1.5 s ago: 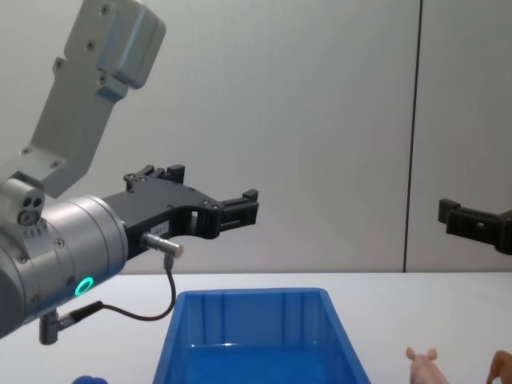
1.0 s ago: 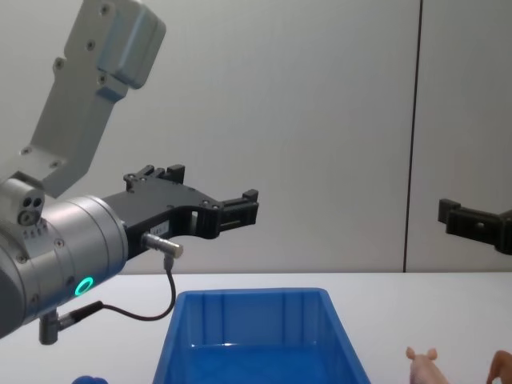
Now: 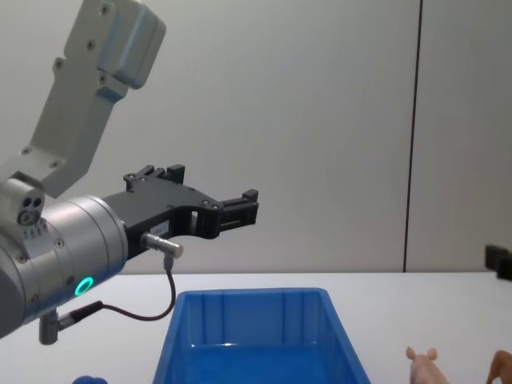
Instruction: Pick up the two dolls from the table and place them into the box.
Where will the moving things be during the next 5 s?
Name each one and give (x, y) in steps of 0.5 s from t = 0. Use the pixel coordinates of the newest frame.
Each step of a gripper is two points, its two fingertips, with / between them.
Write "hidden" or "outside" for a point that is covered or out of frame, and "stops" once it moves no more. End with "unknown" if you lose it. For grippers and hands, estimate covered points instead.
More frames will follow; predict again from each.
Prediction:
brown toy animal: (504, 373) (504, 373) (504, 373) (504, 372) (504, 371) (499, 333) (448, 319) (368, 336) (288, 354) (274, 379) (268, 379)
right gripper: (490, 257)/(510, 254) (493, 306)/(510, 300) (495, 356)/(510, 346) (498, 378)/(510, 368) (502, 382)/(510, 374) (493, 345)/(510, 337) (439, 307)/(467, 298) (361, 287)/(393, 277) (282, 267)/(318, 256) (271, 278)/(324, 263) (319, 287)/(377, 271)

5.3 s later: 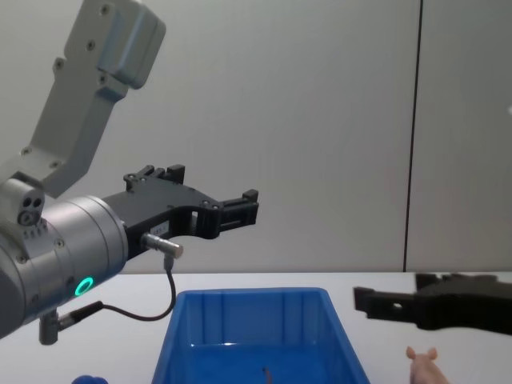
brown toy animal: (268, 379) (268, 379) (268, 379) (268, 379) (268, 379) (268, 379) (268, 379) (268, 379) (250, 379) stops
pink toy pig: (427, 374) (427, 374) (427, 374) (427, 374) (426, 365) (426, 312) (382, 245) (304, 306) (283, 372) stops
left gripper: (178, 172)/(252, 198) (178, 172)/(252, 198) (178, 172)/(252, 198) (178, 172)/(252, 198) (178, 172)/(252, 198) (178, 172)/(252, 198) (178, 172)/(252, 198) (178, 172)/(252, 198) (178, 172)/(252, 198) (166, 177)/(240, 205) (154, 182)/(227, 212)
right gripper: (360, 298)/(422, 283) (387, 339)/(451, 325) (403, 371)/(468, 360) (406, 382)/(464, 382) (426, 376)/(460, 374) (421, 328)/(456, 320) (378, 262)/(413, 252) (294, 259)/(328, 250) (270, 270)/(326, 255) (317, 290)/(373, 273) (364, 310)/(420, 291)

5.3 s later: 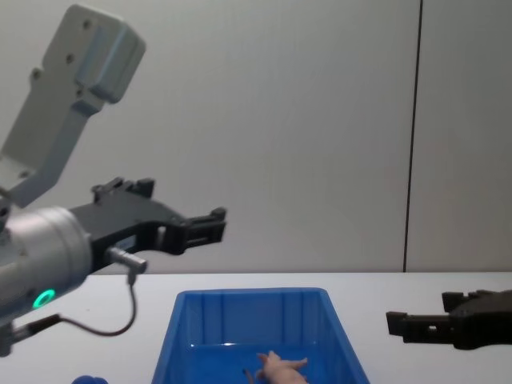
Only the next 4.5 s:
blue doll: (90, 382) (90, 382) (90, 382) (90, 382) (90, 382) (92, 382) (95, 367) (116, 306) (176, 244) (221, 230)
left gripper: (147, 186)/(220, 216) (89, 238)/(161, 267) (52, 288)/(123, 318) (47, 326)/(116, 350) (56, 356)/(124, 371) (65, 378)/(120, 382) (74, 365)/(110, 372) (98, 301)/(132, 317) (157, 238)/(193, 256) (202, 222)/(240, 244)
right gripper: (392, 322)/(449, 302) (398, 325)/(454, 304) stops

